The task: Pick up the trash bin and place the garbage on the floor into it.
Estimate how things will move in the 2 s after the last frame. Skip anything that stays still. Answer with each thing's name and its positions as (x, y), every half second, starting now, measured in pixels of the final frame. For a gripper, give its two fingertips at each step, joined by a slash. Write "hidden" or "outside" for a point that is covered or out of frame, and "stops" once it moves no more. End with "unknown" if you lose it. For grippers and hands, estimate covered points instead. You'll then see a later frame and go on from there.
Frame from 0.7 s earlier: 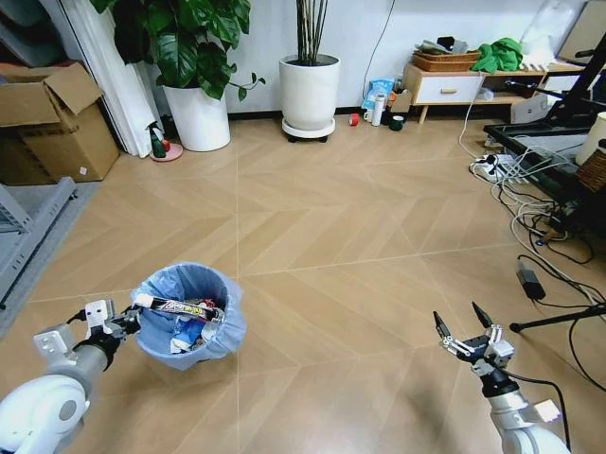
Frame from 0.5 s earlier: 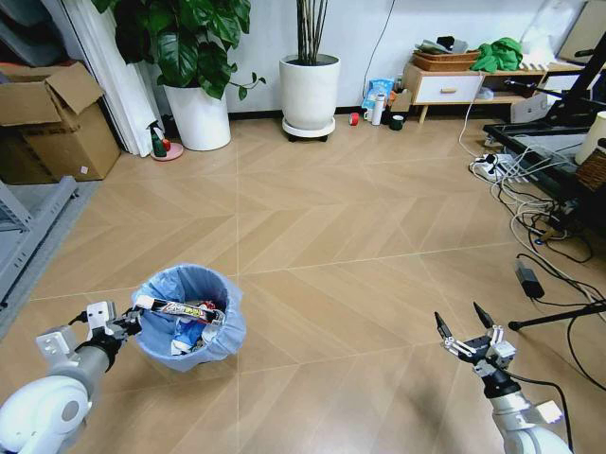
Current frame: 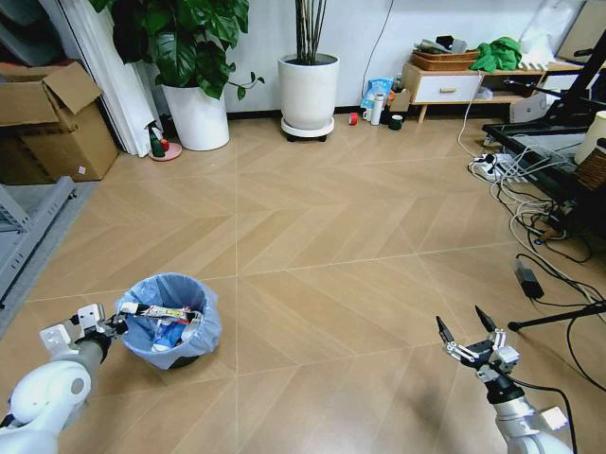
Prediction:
robot's left gripper: (125, 312)/(125, 312) (116, 312)/(125, 309) (92, 313)/(123, 302) (111, 292)/(149, 283) (125, 294)/(161, 286)
robot's right gripper: (473, 308)/(441, 319) (475, 308)/(442, 318) (478, 297)/(442, 301) (432, 276)/(401, 277) (370, 254)/(342, 254)

